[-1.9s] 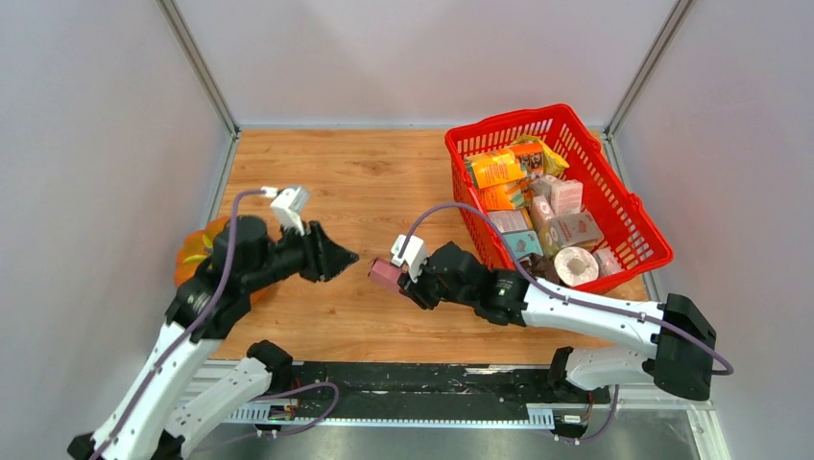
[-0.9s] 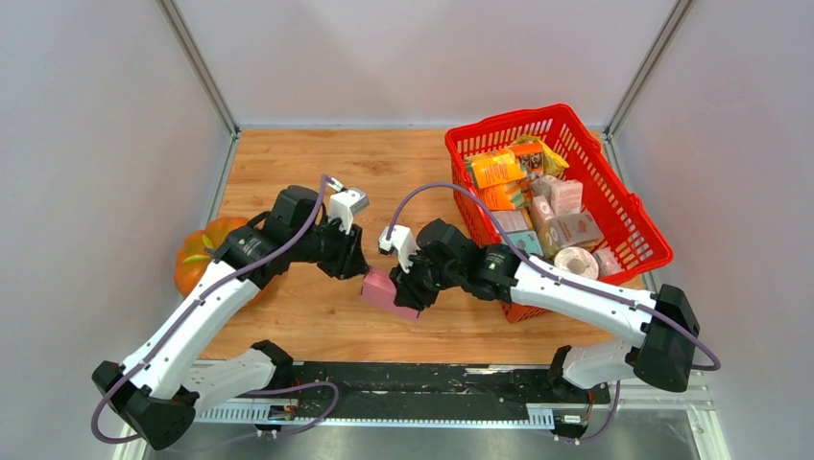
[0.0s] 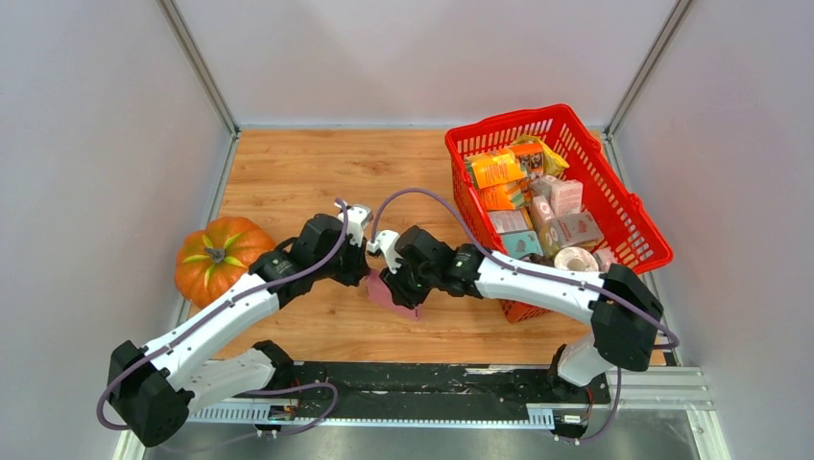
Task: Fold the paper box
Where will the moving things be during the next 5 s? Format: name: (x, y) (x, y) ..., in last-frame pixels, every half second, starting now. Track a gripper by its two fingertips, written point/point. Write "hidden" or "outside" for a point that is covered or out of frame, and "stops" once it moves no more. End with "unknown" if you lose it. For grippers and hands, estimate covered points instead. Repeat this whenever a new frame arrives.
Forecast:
robot's right gripper: (395, 300)/(400, 292) (392, 297)/(397, 289) (392, 295)/(396, 288) (386, 299)/(401, 279) (415, 289)/(426, 281) (424, 291)/(430, 286) (422, 290)/(428, 285) (424, 288)/(424, 287) (421, 294)/(421, 294) (418, 291)/(418, 291) (418, 288)/(418, 288)

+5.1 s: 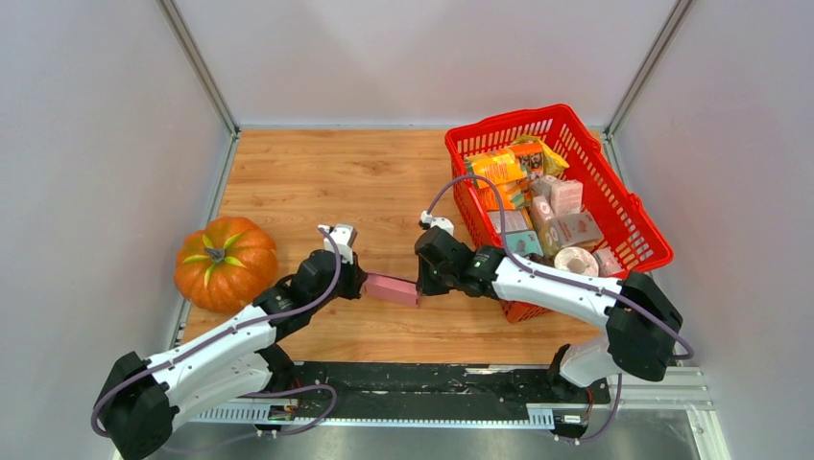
robot's left gripper: (366, 275)/(366, 275) (367, 276)/(367, 276) (369, 275)/(369, 275) (370, 276)/(370, 276) (370, 276)/(370, 276) (365, 280)/(369, 281) (347, 275)/(365, 272) (358, 274)/(375, 269) (362, 272)/(369, 270) (370, 266)/(371, 266) (370, 266)/(370, 266)
robot's right gripper: (417, 288)/(417, 288) (395, 300)/(421, 290) (393, 310)/(406, 281) (396, 299)/(406, 271) (398, 290)/(407, 265) (400, 287)/(404, 277) (398, 285)/(401, 278) (397, 285)/(400, 278) (397, 286)/(400, 278) (409, 284)/(434, 261) (417, 276)/(426, 272)

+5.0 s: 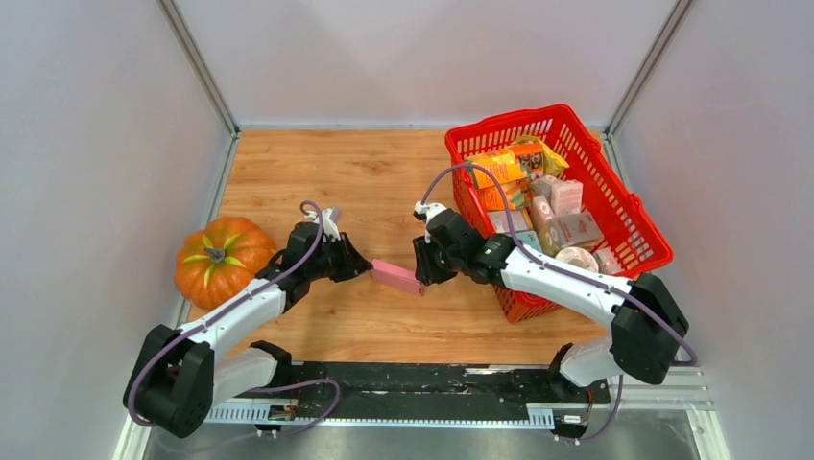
pink paper box: (397, 277) (397, 277) (397, 277) (396, 276) (396, 276) (396, 276) (393, 281) (387, 295) stops
robot's left gripper: (370, 266)/(370, 266) (370, 266)/(370, 266) (369, 267)/(369, 267) (368, 266)/(368, 266) (368, 266)/(368, 266) (368, 266)/(368, 266) (367, 267)/(367, 267) (355, 284)/(357, 283) (323, 274)/(332, 275) (331, 287)/(339, 286) (318, 302)/(325, 301)
robot's right gripper: (417, 276)/(425, 272) (417, 277)/(422, 275) (416, 279)/(421, 276) (407, 283)/(422, 275) (416, 277)/(421, 274) (417, 278)/(425, 273) (413, 277)/(422, 273) (413, 274)/(424, 267) (427, 274)/(451, 257) (392, 332)/(416, 299) (383, 325)/(398, 295)

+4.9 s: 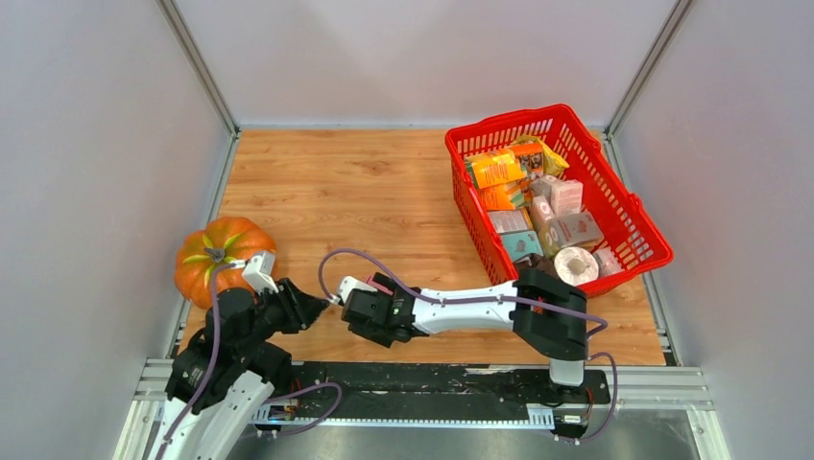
pink paper box: (385, 300) hidden hidden hidden (378, 186) (379, 184) (380, 179) (376, 168) (371, 159) stops
robot's left gripper: (319, 301)/(327, 300) (314, 303)/(322, 302) (319, 301)/(328, 300) (326, 295)/(335, 294) (320, 285)/(334, 284) (367, 207)/(372, 207) (386, 211)/(388, 210) (373, 191)/(375, 190) (366, 179)/(369, 178) (347, 216)/(356, 213) (238, 116)/(261, 125)
robot's right gripper: (386, 327)/(402, 295) (382, 303)/(391, 287) (365, 224)/(376, 212) (367, 189)/(384, 183) (360, 182)/(393, 173) (438, 174)/(479, 164) (459, 206)/(501, 196) (463, 210)/(504, 202) (462, 209)/(503, 201) (467, 214)/(509, 206) (564, 139)/(621, 142)

